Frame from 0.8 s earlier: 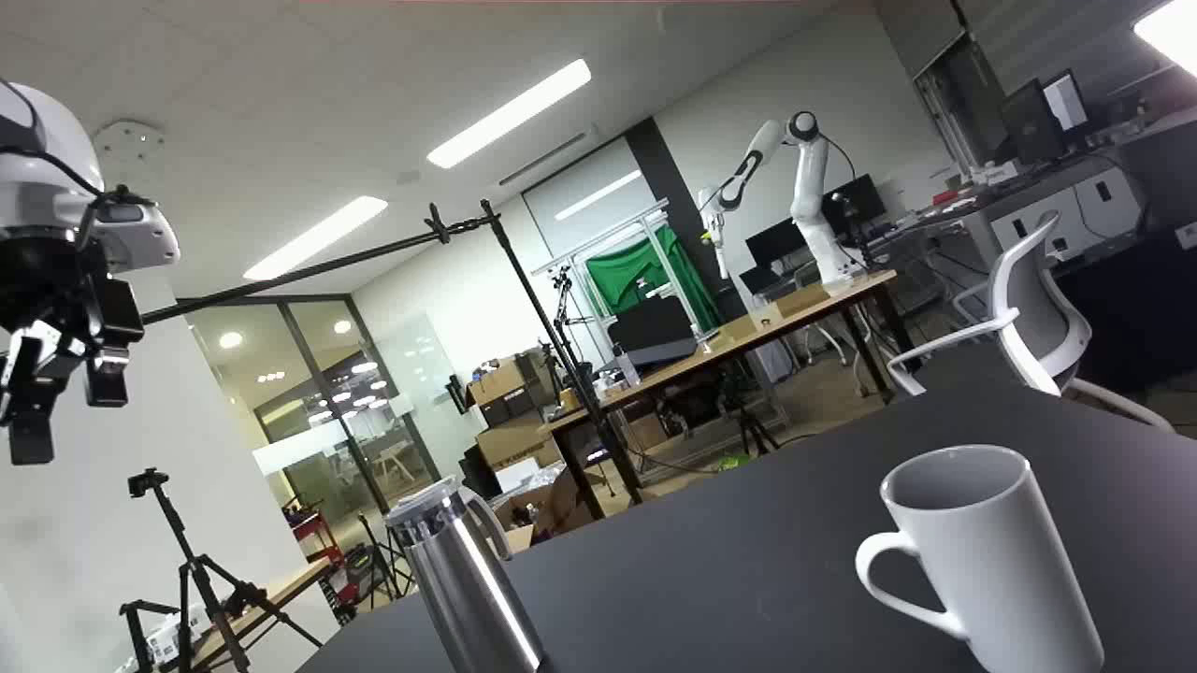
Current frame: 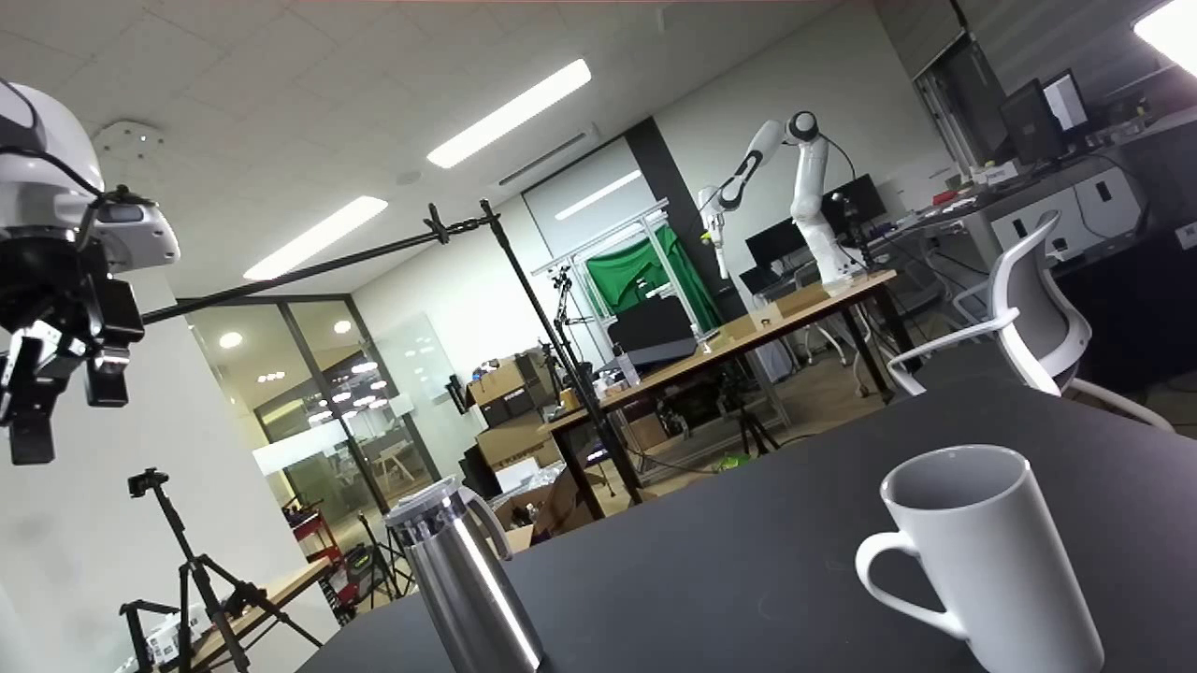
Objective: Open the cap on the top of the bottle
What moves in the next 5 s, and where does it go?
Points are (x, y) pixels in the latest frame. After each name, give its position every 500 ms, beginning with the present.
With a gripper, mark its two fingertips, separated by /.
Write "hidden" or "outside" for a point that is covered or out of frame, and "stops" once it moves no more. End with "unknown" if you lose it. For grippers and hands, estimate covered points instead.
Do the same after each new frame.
gripper: (110, 407)/(39, 459) (110, 407)/(39, 458) (179, 406)/(126, 448) (271, 406)/(253, 418) (293, 432)/(292, 433) (285, 446)/(284, 446) (286, 449)/(285, 449) (318, 430)/(318, 431) (387, 418)/(387, 418) (391, 455)/(391, 455) (397, 487)/(397, 487)

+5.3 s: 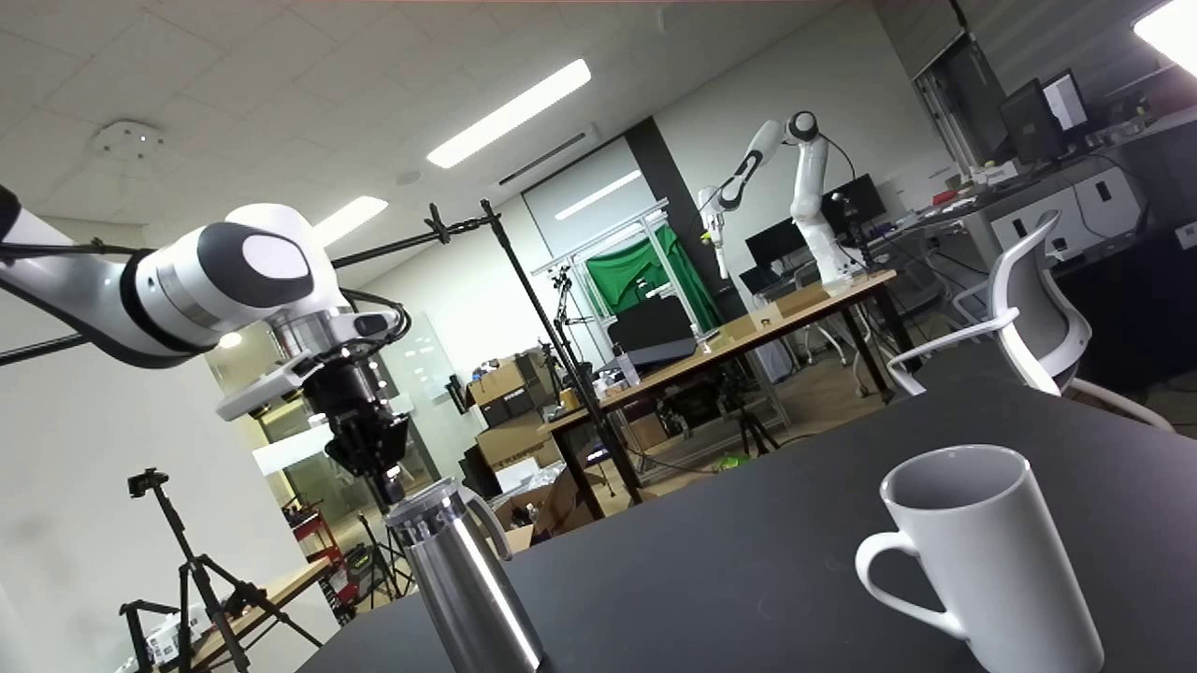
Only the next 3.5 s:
gripper: (397, 500)/(396, 500) (396, 502)/(395, 502) (402, 501)/(401, 502) (395, 486)/(394, 486) (354, 410)/(344, 416) (364, 362)/(328, 385) (368, 338)/(317, 371) (368, 344)/(316, 380)

